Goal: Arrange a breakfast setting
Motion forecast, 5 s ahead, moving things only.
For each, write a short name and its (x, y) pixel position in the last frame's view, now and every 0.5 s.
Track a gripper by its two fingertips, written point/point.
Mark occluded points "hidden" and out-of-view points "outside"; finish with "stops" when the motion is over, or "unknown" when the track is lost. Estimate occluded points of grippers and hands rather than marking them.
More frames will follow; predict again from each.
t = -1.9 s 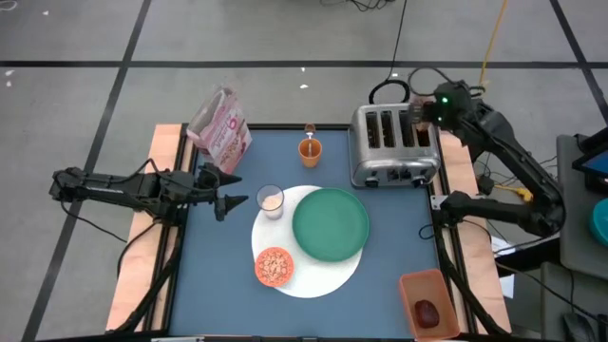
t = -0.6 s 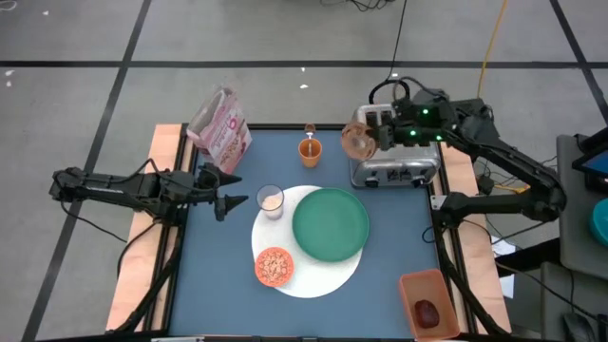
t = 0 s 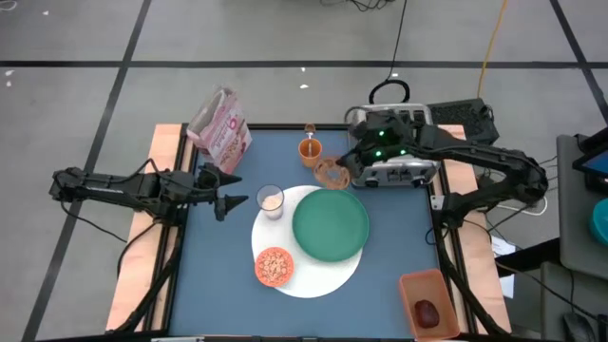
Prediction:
brown bagel half: (333, 174) (321, 195) (319, 207) (317, 219) (314, 232) (314, 226) stops
robot's right gripper: (336, 163)/(338, 160) (322, 185)/(324, 182) (316, 205)/(318, 201) (312, 220)/(314, 217) (312, 222)/(314, 219) (312, 217)/(313, 213) (312, 214)/(314, 209) stops

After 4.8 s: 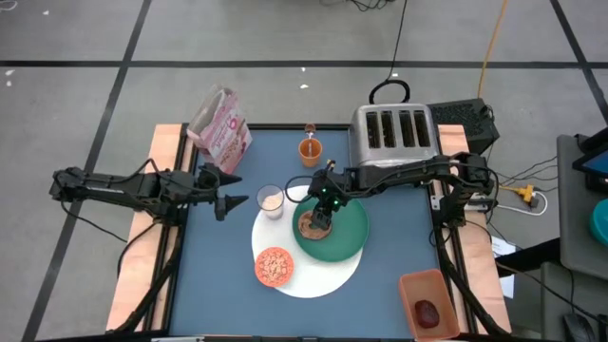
robot's right gripper: (310, 217)/(315, 207) (312, 222)/(319, 207) (344, 243)/(350, 227) (386, 266)/(395, 249) (408, 287)/(422, 271) (422, 299)/(439, 286) (421, 311)/(438, 298) (419, 318)/(435, 304) (422, 320)/(439, 307) stops

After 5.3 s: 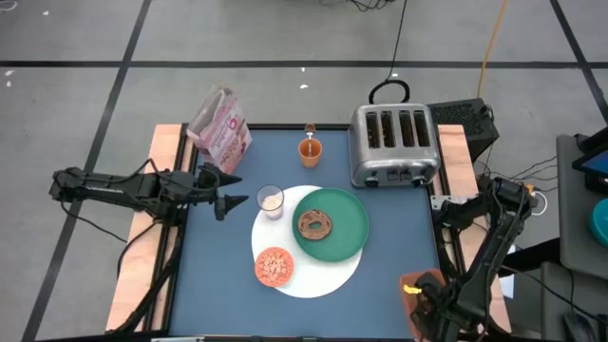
dark red fruit: hidden hidden hidden hidden hidden (427, 314) (427, 314) (426, 313) (425, 307) (424, 295) (391, 269)
robot's right gripper: (429, 312)/(447, 299) (425, 318)/(439, 302) (425, 320)/(435, 300) (425, 324)/(435, 305) (430, 331)/(440, 311) (431, 333)/(440, 313) (431, 331)/(439, 314) (432, 331)/(439, 314) (435, 320)/(443, 305) (424, 304)/(432, 289) (390, 276)/(398, 261)

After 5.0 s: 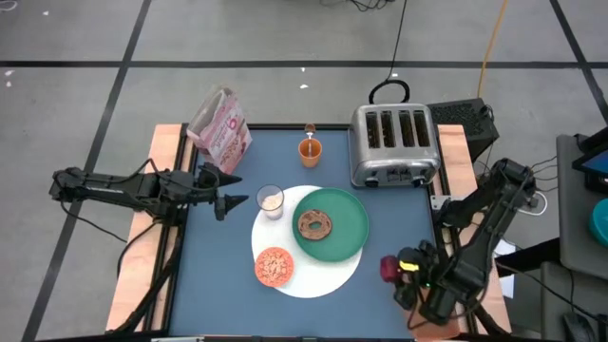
dark red fruit: (391, 269) (376, 254) (361, 238) (348, 224) stops
robot's right gripper: (390, 276)/(398, 261) (365, 255)/(371, 239) (350, 243)/(356, 227) (346, 231)/(353, 218) (342, 228)/(349, 216) (342, 232)/(349, 219) (342, 232)/(349, 219) (341, 234)/(350, 217) (341, 234)/(351, 217) (342, 231)/(353, 214) (338, 225)/(348, 208)

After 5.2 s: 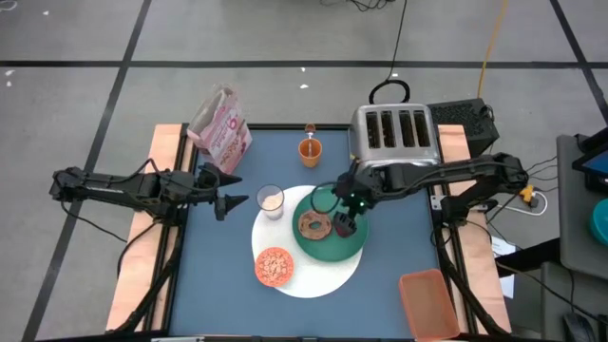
robot's right gripper: (332, 223)/(341, 207) (309, 202)/(318, 187) (307, 164)/(319, 150) (308, 154)/(320, 139) (303, 145)/(318, 136) (304, 144)/(318, 137) (303, 140)/(317, 133) (301, 137)/(316, 131) stops

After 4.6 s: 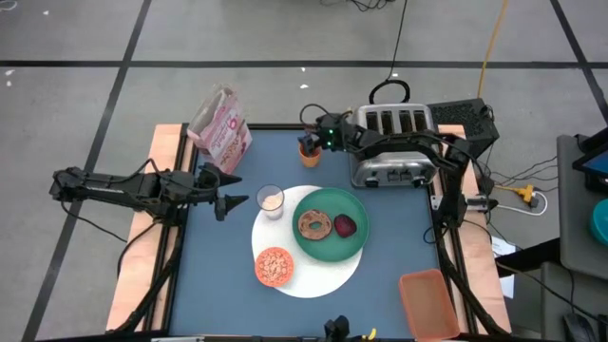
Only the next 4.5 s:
metal spoon: (310, 140) (310, 140) (310, 140) (309, 141) (309, 142) (308, 141) (307, 137) (308, 128) (302, 126) (292, 147)
robot's left gripper: (242, 180)/(248, 197) (242, 180)/(248, 197) (242, 180)/(248, 197) (242, 180)/(248, 197) (242, 180)/(248, 197) (242, 180)/(248, 197) (242, 180)/(248, 197) (243, 179)/(249, 196) (245, 174)/(249, 190) (254, 171)/(258, 189)
robot's right gripper: (299, 138)/(313, 132) (299, 136)/(312, 131) (301, 135)/(310, 132) (303, 135)/(308, 132) (304, 134)/(307, 133) (305, 133)/(306, 133) (303, 130)/(304, 130) (304, 119)/(304, 119) (301, 113)/(301, 112) (288, 133)/(288, 133)

